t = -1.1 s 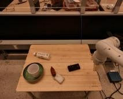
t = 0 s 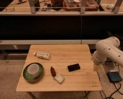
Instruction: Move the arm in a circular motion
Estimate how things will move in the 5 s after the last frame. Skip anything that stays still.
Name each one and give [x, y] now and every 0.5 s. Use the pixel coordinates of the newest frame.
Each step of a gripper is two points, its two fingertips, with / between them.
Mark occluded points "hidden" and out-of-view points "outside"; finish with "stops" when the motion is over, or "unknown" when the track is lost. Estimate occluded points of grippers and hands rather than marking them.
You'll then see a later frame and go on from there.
robot's right gripper: [94, 70]/[91, 59] [94, 70]/[91, 59] [94, 70]/[91, 59] [90, 72]/[87, 64] [87, 78]/[84, 69] [74, 80]/[71, 71] [68, 78]/[63, 70] [64, 80]/[59, 71] [61, 80]/[53, 67] [62, 67]/[53, 55] [61, 56]/[53, 45]

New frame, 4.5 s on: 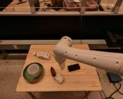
robot's right gripper: [62, 67]/[53, 55] [61, 56]/[53, 45] [69, 55]/[62, 44] [80, 61]/[76, 49] [87, 63]/[85, 56] [82, 64]/[79, 57] [82, 68]/[78, 61] [74, 69]/[70, 62] [68, 70]/[63, 63] [63, 70]/[57, 64] [58, 71]/[53, 64]

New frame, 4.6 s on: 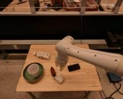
robot's right gripper: [61, 71]/[56, 64] [59, 70]/[53, 64] [65, 67]/[60, 62] [67, 65]/[62, 59] [65, 65]/[60, 59] [63, 64]/[57, 58] [69, 62]/[64, 56] [71, 65]/[65, 59] [69, 64]/[62, 59] [68, 68]/[61, 63] [68, 64]/[55, 58]

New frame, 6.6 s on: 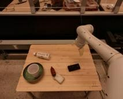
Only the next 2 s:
robot's right gripper: [80, 55]/[72, 46] [86, 65]/[80, 55] [81, 66]/[77, 60] [77, 70]/[71, 64] [68, 70]/[62, 65]

